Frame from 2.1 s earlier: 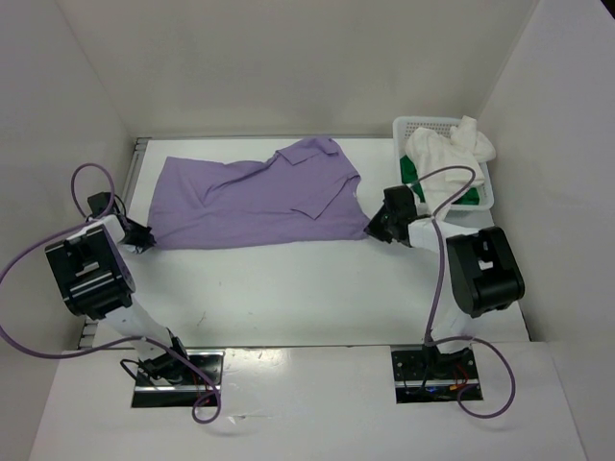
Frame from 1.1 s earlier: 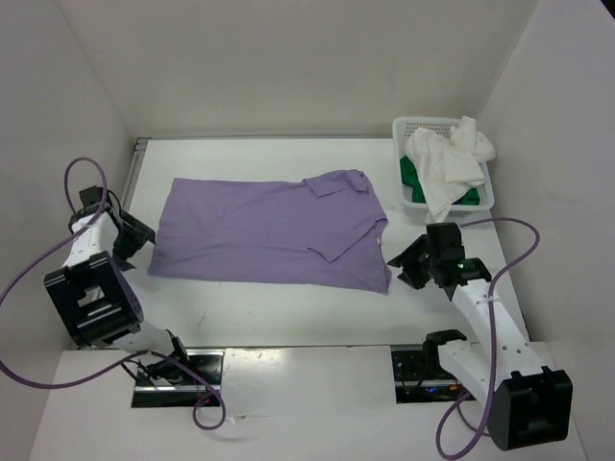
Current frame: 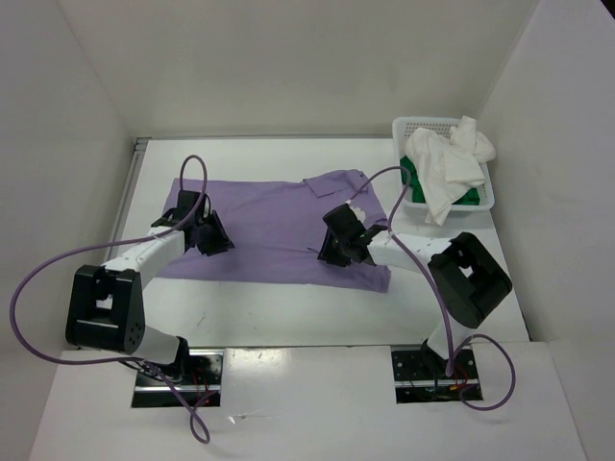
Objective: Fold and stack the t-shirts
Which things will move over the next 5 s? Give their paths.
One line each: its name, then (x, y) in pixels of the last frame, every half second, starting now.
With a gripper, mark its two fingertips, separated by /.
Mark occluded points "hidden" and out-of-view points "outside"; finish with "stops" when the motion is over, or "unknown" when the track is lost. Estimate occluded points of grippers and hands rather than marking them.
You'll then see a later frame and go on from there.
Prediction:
robot's left gripper: (227, 248)/(232, 245) (218, 250)/(223, 247) (217, 251)/(221, 248) (217, 252)/(221, 249) (217, 253)/(221, 250) (206, 228)/(211, 224) (175, 192)/(185, 183) (160, 171)/(170, 162) (165, 182)/(175, 174) (170, 179)/(177, 174) (174, 180)/(180, 176)
robot's right gripper: (319, 257)/(327, 260) (326, 250)/(334, 253) (328, 257)/(336, 260) (328, 256)/(331, 257) (316, 235)/(317, 236) (316, 217)/(320, 218) (343, 201)/(345, 201) (345, 200)/(347, 201) (347, 199)/(349, 200) (347, 198)/(352, 200) (353, 194)/(360, 198)

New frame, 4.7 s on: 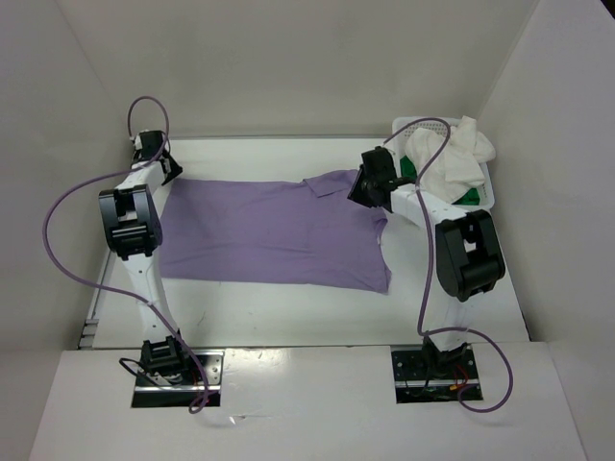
robot's left gripper: (171, 179)/(178, 174) (175, 180)/(178, 178) (176, 182)/(176, 182) (176, 183)/(176, 183) (176, 183)/(176, 183) (177, 183)/(177, 183) (177, 183)/(177, 183) (177, 189)/(177, 189) (172, 187)/(172, 187) (165, 184)/(165, 184) (168, 200)/(168, 200)
robot's right gripper: (350, 197)/(355, 199) (355, 189)/(363, 193) (359, 183)/(367, 188) (363, 185)/(371, 191) (361, 188)/(368, 193) (361, 190)/(364, 193) (362, 191)/(362, 191) (368, 177)/(368, 177) (375, 193)/(375, 193) (378, 195)/(378, 195) (382, 229)/(382, 229)

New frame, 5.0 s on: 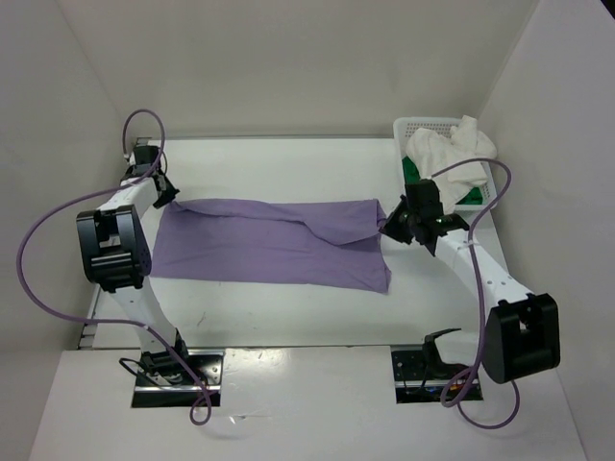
robot's left gripper: (168, 200)/(168, 200) (162, 203)/(162, 203) (148, 209)/(167, 196) (247, 196)/(247, 196) (267, 239)/(268, 239) (270, 240)/(270, 240) (272, 230)/(273, 230) (279, 228)/(281, 228) (311, 248)/(313, 248) (317, 253)/(319, 253) (319, 250)/(321, 250)
robot's right gripper: (382, 229)/(382, 229) (387, 235)/(387, 235) (385, 249)/(392, 255) (333, 265)/(333, 265) (319, 263)/(327, 263) (324, 255)/(324, 255) (309, 265)/(315, 264) (334, 246)/(337, 246) (359, 254)/(370, 258) (359, 269)/(371, 275) (355, 265)/(367, 269)

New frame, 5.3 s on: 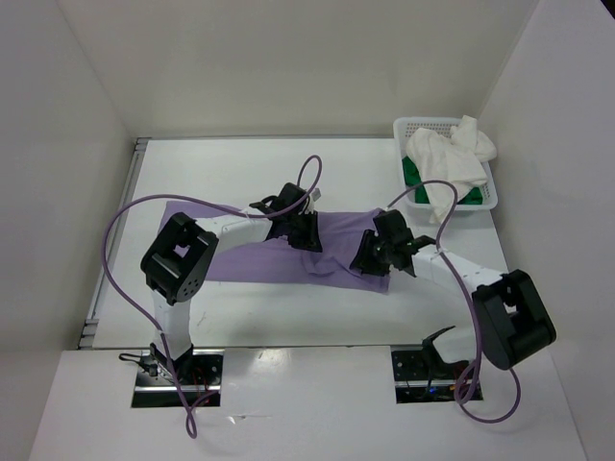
robot's left gripper: (319, 250)/(321, 250) (319, 250)/(321, 250) (319, 250)/(321, 250) (314, 242)/(317, 242) (301, 233)/(304, 233) (291, 255)/(298, 255) (302, 266)/(311, 267) (303, 267)/(312, 267) (307, 271)/(315, 271) (310, 270)/(310, 270) (305, 268)/(308, 268)
robot's right gripper: (351, 266)/(361, 270) (344, 262)/(363, 268) (352, 270)/(359, 272) (339, 264)/(340, 264) (355, 266)/(369, 272) (359, 245)/(366, 248) (371, 231)/(378, 235) (371, 239)/(376, 241) (374, 244)/(374, 244) (376, 231)/(376, 231) (376, 220)/(376, 220)

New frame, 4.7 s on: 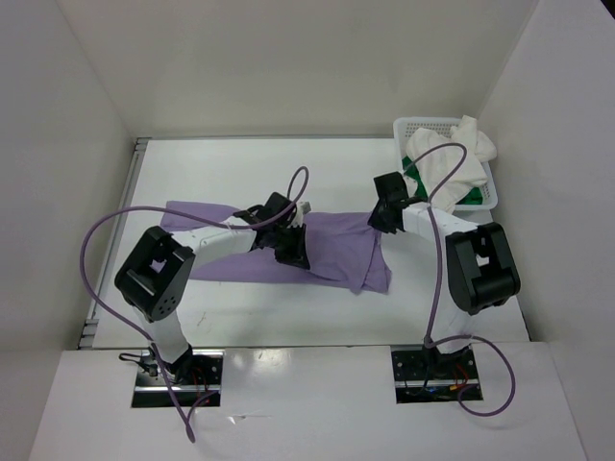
purple t-shirt: (269, 247) (269, 247) (269, 247) (265, 243) (260, 240) (248, 232) (249, 231) (244, 226) (239, 222) (234, 218) (234, 218)
robot's left gripper: (309, 267)/(309, 267) (297, 269)/(309, 270) (250, 225)/(258, 223) (213, 205)/(215, 204) (191, 221)/(193, 219) (190, 235)/(201, 227) (214, 232)/(214, 232) (223, 220)/(223, 220) (229, 206)/(230, 206) (228, 211)/(228, 211) (216, 203)/(218, 202)
robot's right gripper: (376, 226)/(376, 226) (374, 218)/(377, 219) (373, 206)/(373, 206) (351, 236)/(351, 236) (338, 222)/(338, 222) (294, 165)/(295, 165) (329, 190)/(329, 190) (332, 210)/(332, 210) (303, 164)/(306, 165) (295, 220)/(298, 220) (217, 290)/(230, 292)

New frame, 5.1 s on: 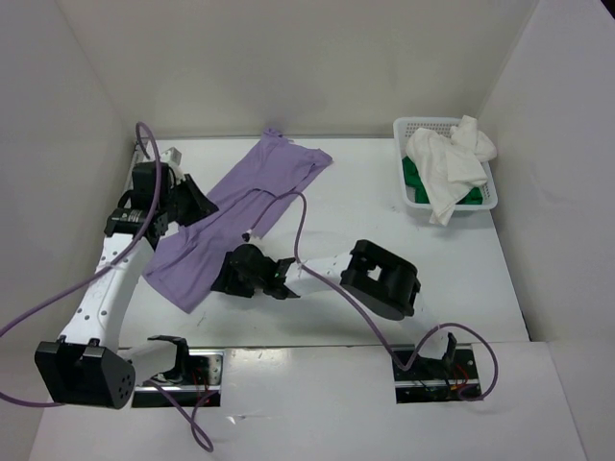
purple t-shirt: (234, 218) (235, 220) (235, 221) (235, 221) (240, 221) (266, 224) (280, 231) (288, 235) stops
robot's left gripper: (214, 209)/(217, 208) (207, 233)/(210, 232) (213, 246)/(217, 244) (212, 235)/(218, 233) (214, 235)/(219, 233) (229, 247)/(232, 246) (246, 274)/(263, 272) (257, 287)/(264, 284) (290, 277)/(298, 273) (281, 241)/(293, 237) (262, 238)/(262, 238)
robot's right gripper: (213, 288)/(226, 291) (209, 285)/(210, 286) (295, 266)/(297, 267) (235, 279)/(245, 281) (214, 287)/(214, 287) (304, 273)/(304, 273) (328, 281)/(336, 285) (341, 296)/(345, 298) (310, 270)/(331, 286) (296, 243)/(307, 248) (314, 243)/(314, 244)

